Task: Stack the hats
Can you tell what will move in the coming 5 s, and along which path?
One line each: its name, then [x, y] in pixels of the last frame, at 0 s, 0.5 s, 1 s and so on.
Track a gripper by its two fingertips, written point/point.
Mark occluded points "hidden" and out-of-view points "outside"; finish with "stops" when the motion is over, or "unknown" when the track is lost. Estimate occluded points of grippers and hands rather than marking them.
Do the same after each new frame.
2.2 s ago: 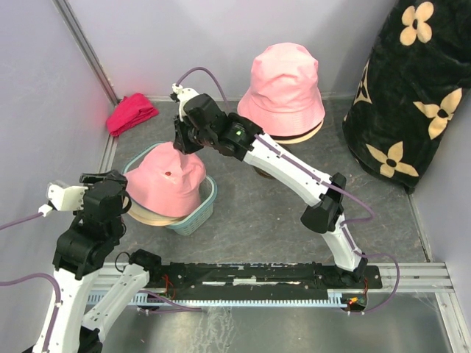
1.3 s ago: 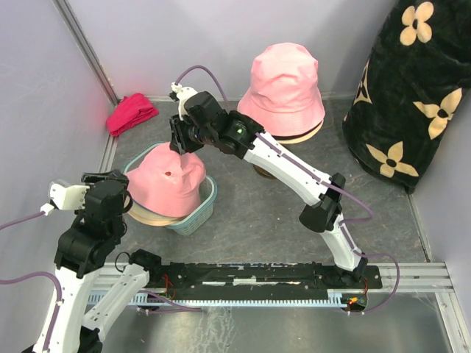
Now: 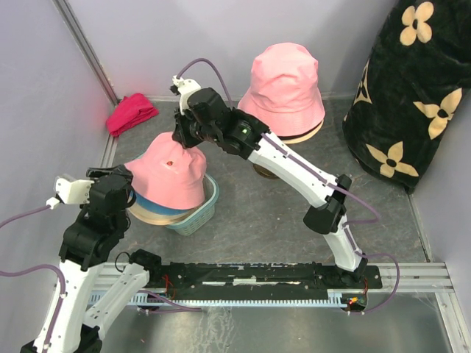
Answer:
pink bucket hat with strawberry emblem: [167, 172] [165, 155] [166, 131] [168, 88] [195, 49] [252, 31] [293, 36] [280, 46] [281, 56] [281, 65] [283, 70]
robot's left gripper: [116, 182]/[121, 166] [121, 174]/[124, 158] [123, 167]/[126, 151] [127, 157]/[130, 141] [131, 155]/[134, 139] [138, 154]/[141, 138] [147, 133]/[152, 118] [160, 102]/[167, 88] [171, 89]/[179, 76] [195, 74]/[204, 62] [215, 65]/[225, 56]
robot's right gripper: [174, 136]/[174, 136] [171, 117]/[171, 117] [164, 95]/[164, 95] [175, 41]/[175, 41] outside outside outside outside [289, 6]/[289, 6] [282, 18]/[282, 18] [274, 25]/[274, 25]

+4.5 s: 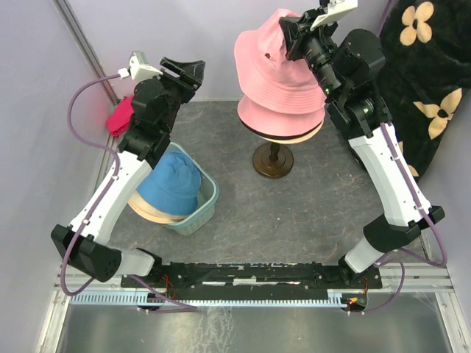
pink bucket hat with strawberry emblem: [281, 65] [283, 69] [283, 73] stops
robot's left gripper: [194, 74]/[203, 63] [214, 65]/[224, 56] [228, 67]/[237, 59] [233, 73]/[241, 66] [236, 73]/[244, 66] [238, 73]/[244, 65] [239, 72]/[243, 63] [242, 73]/[245, 64] [243, 73]/[245, 64] [243, 70]/[245, 63] [245, 70]/[246, 66]
robot's right gripper: [283, 18]/[283, 18] [274, 25]/[274, 25] [275, 31]/[275, 31] [274, 32]/[284, 31] [275, 32]/[290, 32] [295, 31]/[312, 33] [332, 50]/[345, 59] [354, 73]/[356, 86] [345, 69]/[343, 81] [337, 70]/[333, 82] [332, 68]/[328, 78]

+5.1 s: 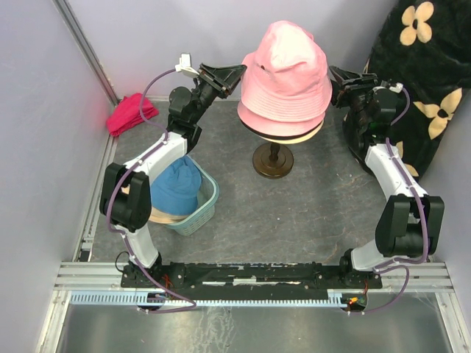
pink bucket hat with strawberry emblem: [286, 74] [286, 74] [285, 76] [285, 80] [284, 82] stops
robot's left gripper: [246, 69]/[246, 67] [246, 69]/[246, 68] [245, 75]/[245, 75] [243, 80]/[243, 80] [244, 83]/[244, 83] [243, 88]/[243, 88] [244, 90]/[244, 90] [244, 92]/[244, 92] [244, 93]/[244, 93] [243, 96]/[243, 96] [241, 103]/[241, 101]
robot's right gripper: [331, 68]/[327, 78] [327, 69]/[324, 74] [324, 71]/[324, 71] [323, 73]/[323, 73] [319, 79]/[319, 79] [317, 82]/[317, 82] [317, 85]/[317, 85] [316, 86]/[316, 86] [318, 87]/[317, 93] [334, 82]/[334, 92] [337, 89]/[336, 100]

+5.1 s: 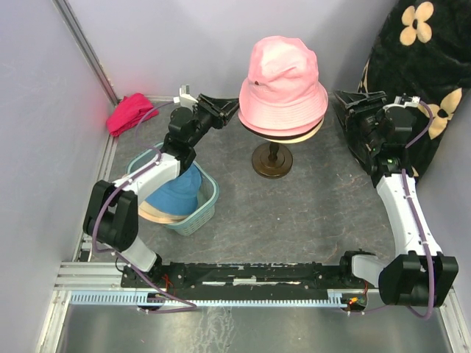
robot's left gripper: [240, 103]/[241, 100] [237, 104]/[239, 98] [230, 104]/[232, 98] [232, 93]/[233, 87] [242, 90]/[242, 83] [245, 85]/[244, 79] [246, 84]/[245, 80] [245, 80]/[245, 80] [244, 84]/[244, 84] [243, 87]/[243, 87] [243, 89]/[243, 89]
robot's right gripper: [336, 92]/[335, 103] [333, 94]/[332, 105] [328, 92]/[326, 104] [324, 88]/[322, 99] [323, 83]/[319, 94] [320, 83]/[317, 91] [319, 83]/[317, 88] [317, 85]/[317, 85] [316, 88]/[316, 88] stops

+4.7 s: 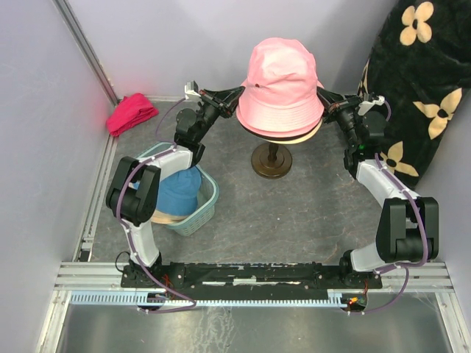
robot's left gripper: [243, 87]/[243, 87] [243, 89]/[243, 89] [242, 91]/[242, 91] [243, 91]/[243, 91] [243, 90]/[243, 90] [241, 103]/[241, 99] [239, 110]/[240, 103] [231, 109]/[232, 100] [221, 101]/[224, 91] [180, 78]/[184, 66] [139, 104]/[145, 89]
robot's right gripper: [314, 89]/[314, 89] [314, 90]/[314, 90] [313, 90]/[313, 90] [313, 90]/[313, 90] [313, 90]/[313, 90] [314, 90]/[313, 93] [315, 94]/[313, 103] [325, 98]/[323, 108] [334, 94]/[333, 105] [367, 41]/[370, 53] outside/[295, 2]

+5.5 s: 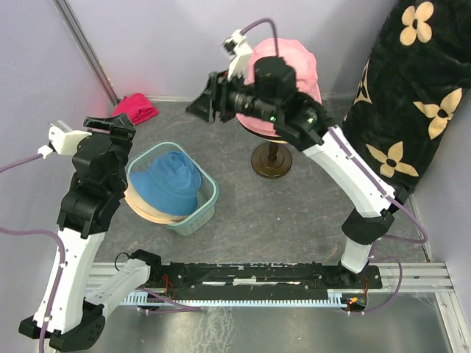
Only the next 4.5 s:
blue bucket hat: [167, 184] [167, 184] [167, 184] [167, 184] [167, 184] [167, 184] [169, 182] [172, 178] [174, 174] [175, 171]
beige brimmed hats: [162, 190] [162, 190] [162, 190] [162, 190] [162, 190] [162, 190] [164, 189] [169, 188] [172, 186] [173, 185]
robot's left gripper: [117, 132]/[124, 115] [118, 159]/[126, 142] [119, 168]/[126, 150] [120, 170]/[127, 153] [120, 172]/[128, 154] [120, 173]/[128, 155] [121, 173]/[128, 155] [122, 172]/[129, 154] stops
robot's right gripper: [187, 107]/[200, 102] [183, 155]/[197, 147] [180, 166]/[194, 159] [178, 171]/[193, 164] [179, 168]/[188, 165] [182, 168]/[182, 168] [183, 163]/[183, 163] [180, 155]/[180, 155] [180, 152]/[180, 152] [181, 148]/[181, 148]

